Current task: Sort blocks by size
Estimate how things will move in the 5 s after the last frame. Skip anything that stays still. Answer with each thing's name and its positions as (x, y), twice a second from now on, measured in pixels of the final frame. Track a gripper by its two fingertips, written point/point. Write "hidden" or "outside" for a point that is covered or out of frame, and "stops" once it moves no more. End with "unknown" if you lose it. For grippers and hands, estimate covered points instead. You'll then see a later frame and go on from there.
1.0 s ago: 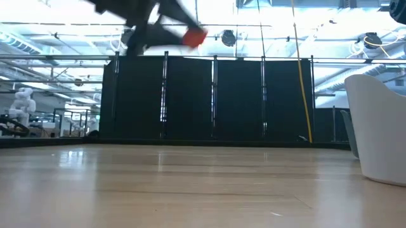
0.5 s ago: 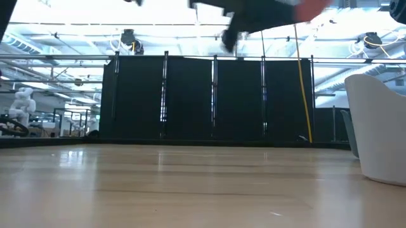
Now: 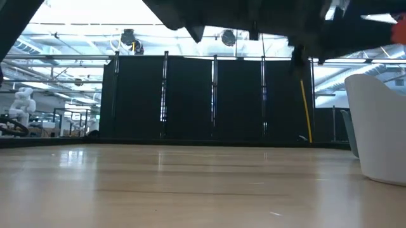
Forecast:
robot's left gripper: outside outside outside outside outside outside outside outside outside outside (92, 35)/(76, 23)

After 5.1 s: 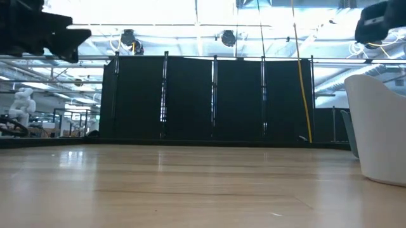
robot's left gripper: (90, 33)/(72, 22) (106, 56)/(96, 47) stops
robot's right gripper: outside outside (389, 20)/(359, 28) (358, 30)/(338, 37) (352, 33)/(333, 40) stops

